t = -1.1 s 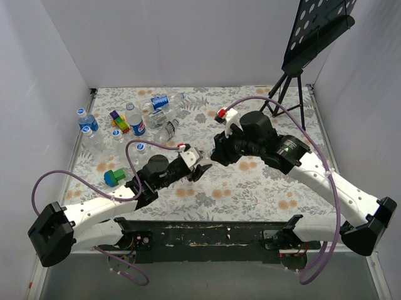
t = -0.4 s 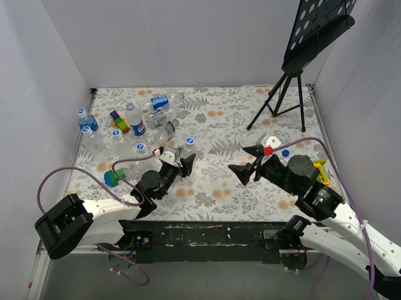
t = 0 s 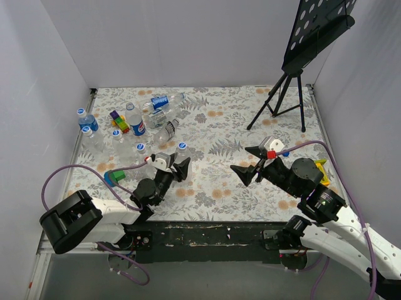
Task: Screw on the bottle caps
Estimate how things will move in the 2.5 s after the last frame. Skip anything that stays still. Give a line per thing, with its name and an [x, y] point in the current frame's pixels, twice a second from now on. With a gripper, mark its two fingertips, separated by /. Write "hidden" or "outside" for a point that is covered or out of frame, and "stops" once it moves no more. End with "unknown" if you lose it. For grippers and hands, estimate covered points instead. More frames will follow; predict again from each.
clear bottle with blue cap: [181, 162] [181, 164] [182, 167] [183, 171] stops
robot's left gripper: [178, 153]/[189, 157] [178, 156]/[188, 159] [175, 157]/[190, 162] [175, 158]/[192, 165] [174, 156]/[193, 165] [158, 138]/[178, 144]
robot's right gripper: [230, 165]/[244, 148] [230, 166]/[244, 149] [231, 167]/[244, 149] [231, 167]/[245, 150] [233, 168]/[248, 150] [254, 157]/[275, 143]

